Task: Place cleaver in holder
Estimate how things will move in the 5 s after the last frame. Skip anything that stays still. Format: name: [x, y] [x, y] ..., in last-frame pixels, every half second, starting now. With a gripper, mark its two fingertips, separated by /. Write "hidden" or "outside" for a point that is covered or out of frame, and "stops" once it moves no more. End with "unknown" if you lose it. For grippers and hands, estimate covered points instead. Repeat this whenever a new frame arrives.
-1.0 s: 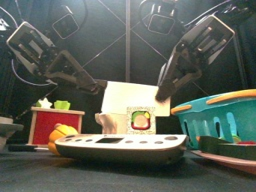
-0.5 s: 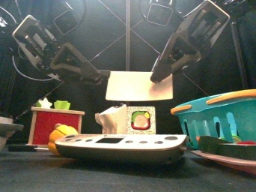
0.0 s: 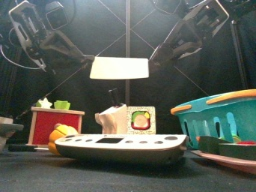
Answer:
white toy cleaver with black handle: [114, 67] [98, 58] [93, 67] [82, 76] [83, 89] [86, 91] [87, 94] [87, 97] [88, 98] [92, 100] [96, 101]
left gripper: [86, 62]/[88, 58] [76, 53]/[78, 49] [74, 60]/[76, 56] [67, 65]/[70, 62] [71, 77]/[74, 75] [74, 80]/[77, 77] [74, 83]/[77, 80] [75, 85]/[78, 83] [75, 87]/[78, 84] [80, 87]/[83, 84] [84, 88]/[87, 85]
right gripper: [151, 70]/[148, 64] [133, 71]/[132, 66] [130, 77]/[128, 72] [125, 97]/[123, 94] [127, 105]/[124, 102] [130, 107]/[126, 104] [130, 107]/[126, 104] [130, 107]/[126, 104] [129, 108]/[125, 104] stops

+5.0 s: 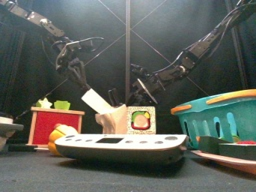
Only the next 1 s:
white toy cleaver with black handle: [96, 101] [98, 104] [100, 106]
left gripper: [84, 88]/[87, 85] [88, 91]/[91, 88] [91, 94]/[97, 90]

